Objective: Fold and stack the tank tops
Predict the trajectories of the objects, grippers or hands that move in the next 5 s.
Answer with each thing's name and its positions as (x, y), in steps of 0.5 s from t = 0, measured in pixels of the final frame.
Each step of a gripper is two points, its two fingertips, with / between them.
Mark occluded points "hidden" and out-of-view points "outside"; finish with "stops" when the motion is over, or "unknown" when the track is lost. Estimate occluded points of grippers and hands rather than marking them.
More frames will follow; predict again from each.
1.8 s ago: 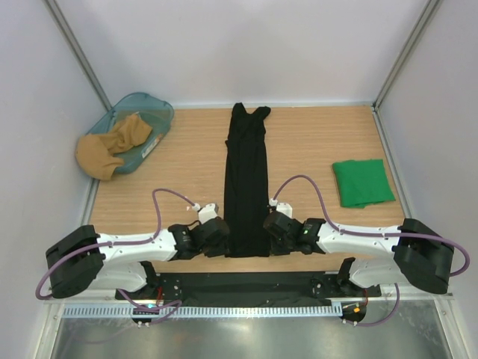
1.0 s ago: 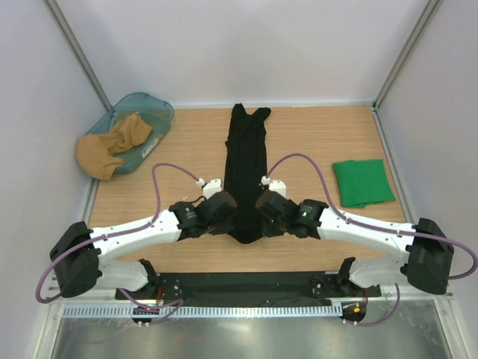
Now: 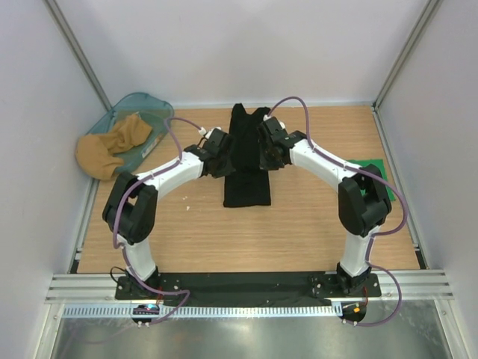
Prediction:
black tank top: (247, 157) (248, 153) (248, 150) (248, 150) (248, 150) (248, 149) (250, 160) (257, 190) (262, 200) (263, 189) (263, 186)
robot's left gripper: (229, 173)/(229, 173) (227, 161)/(227, 161) (220, 153)/(237, 146) (215, 180)/(232, 175) (222, 191)/(234, 188) (229, 192)/(232, 191) (232, 180)/(233, 180) (236, 232)/(236, 232) (240, 244)/(241, 244) (243, 212)/(244, 212) (237, 187)/(237, 187)
robot's right gripper: (264, 169)/(264, 169) (261, 155)/(261, 155) (263, 147)/(278, 149) (268, 181)/(280, 183) (266, 192)/(275, 193) (266, 190)/(266, 190) (270, 179)/(270, 179) (282, 222)/(282, 222) (291, 234)/(291, 234) (290, 202)/(290, 202) (288, 178)/(288, 178)

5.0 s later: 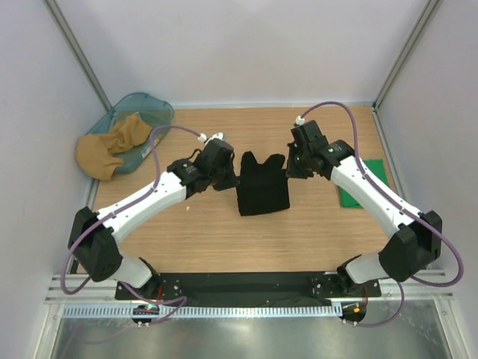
black tank top: (263, 186) (265, 172) (266, 159) (264, 159) (260, 159) (255, 159) (254, 163) (255, 171) (255, 177) stops
robot's left gripper: (238, 183)/(238, 183) (244, 153)/(244, 153) (230, 141)/(247, 132) (235, 158)/(252, 152) (238, 153)/(250, 149) (242, 141)/(244, 140) (238, 148)/(239, 148) (236, 162)/(248, 158) (239, 147)/(248, 144) (235, 151)/(243, 150) (235, 149)/(244, 148)
robot's right gripper: (288, 175)/(288, 175) (283, 150)/(283, 150) (277, 134)/(292, 140) (273, 137)/(291, 144) (274, 143)/(288, 147) (270, 144)/(271, 144) (268, 154)/(269, 155) (275, 161)/(286, 168) (270, 157)/(283, 160) (274, 160)/(284, 161) (272, 156)/(280, 156)

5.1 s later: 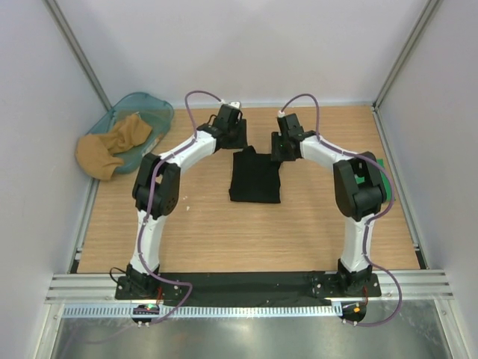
robot's left gripper: (237, 146)/(247, 145) (257, 140)/(267, 141) (268, 153)/(277, 156) (270, 155)/(276, 157) (273, 158)/(273, 158) (275, 150)/(276, 150) (277, 149)/(277, 149) (277, 157)/(277, 157) (271, 152)/(284, 154) (261, 137)/(280, 139) (231, 168)/(251, 168)
robot's right gripper: (273, 159)/(282, 159) (291, 158)/(297, 160) (290, 160)/(295, 163) (288, 161)/(292, 163) (284, 157)/(288, 159) (280, 153)/(283, 156) (271, 154)/(273, 155) (285, 148)/(289, 153) (292, 154)/(299, 161) (285, 161)/(293, 167) (272, 160)/(281, 165)

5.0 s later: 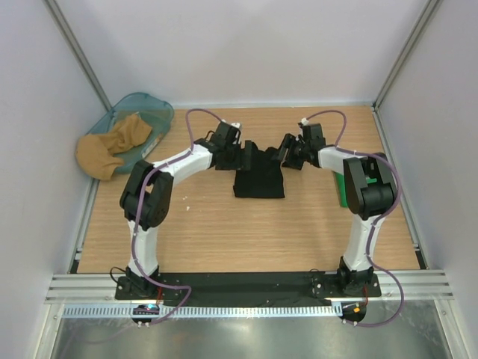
black tank top: (259, 173) (259, 173) (259, 171) (259, 171) (288, 184) (311, 191) (310, 191) (307, 191) (305, 191) (305, 188) (309, 186)
robot's left gripper: (231, 168)/(252, 168) (232, 163)/(251, 161) (238, 160)/(249, 158) (257, 156)/(257, 156) (270, 169)/(270, 169) (295, 176)/(296, 176) (295, 175)/(295, 175) (282, 173)/(292, 172) (275, 172)/(294, 168) (283, 165)/(292, 162) (287, 166)/(288, 166)
robot's right gripper: (271, 160)/(282, 165) (270, 161)/(278, 163) (273, 160)/(278, 161) (274, 160)/(274, 160) (294, 167)/(295, 167) (316, 167)/(317, 168) (319, 166)/(320, 166) (313, 171)/(316, 172) (310, 168)/(324, 174) (308, 165)/(313, 167) (311, 165)/(311, 165)

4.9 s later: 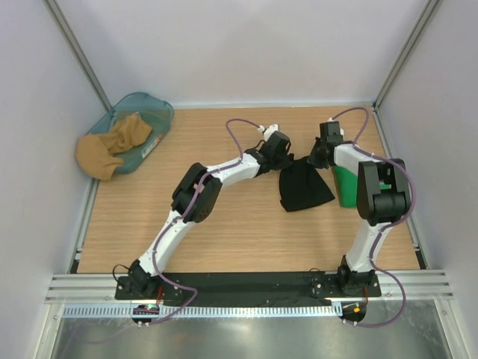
black tank top: (305, 185) (321, 188) (330, 193) (347, 199) (362, 192) (368, 189) (369, 190) (368, 191) (359, 175) (361, 176) (375, 183)
robot's left gripper: (288, 164)/(289, 164) (306, 175)/(307, 175) (320, 181)/(321, 181) (336, 184)/(337, 184) (360, 172)/(361, 173) (368, 173)/(368, 173) (358, 163)/(359, 163) (361, 172)/(362, 172) (363, 152)/(364, 152) (347, 161)/(347, 161) (370, 166)/(371, 166)
robot's right gripper: (309, 164)/(309, 164) (327, 161)/(327, 161) (346, 167)/(346, 167) (367, 170)/(368, 170) (387, 160)/(387, 160) (396, 161)/(396, 162) (394, 163)/(394, 163) (398, 169)/(398, 169) (395, 168)/(395, 168) (390, 156)/(390, 156) (408, 156)/(408, 157)

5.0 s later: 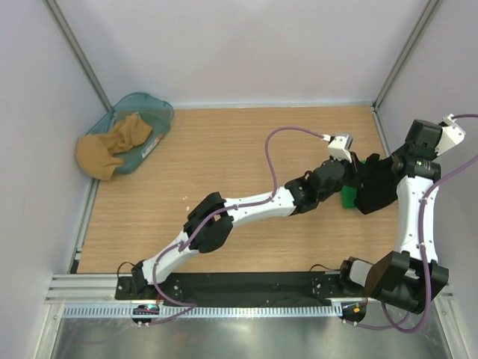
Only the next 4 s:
black tank top: (376, 184) (375, 188) (373, 189) (371, 184) (365, 174) stops
robot's left gripper: (369, 166)/(370, 166) (367, 167)/(368, 167) (367, 169)/(368, 169) (359, 160)/(359, 160) (325, 149)/(343, 148) (301, 130)/(325, 129) (233, 157)/(260, 154) (182, 201)/(206, 197) (177, 207)/(202, 207)
robot's right gripper: (408, 157)/(408, 157) (408, 167)/(408, 167) (406, 176)/(406, 176) (398, 166)/(398, 166) (380, 143)/(388, 155) (376, 116)/(393, 133) (320, 149)/(341, 159) (303, 187)/(324, 192) (299, 199)/(318, 203)

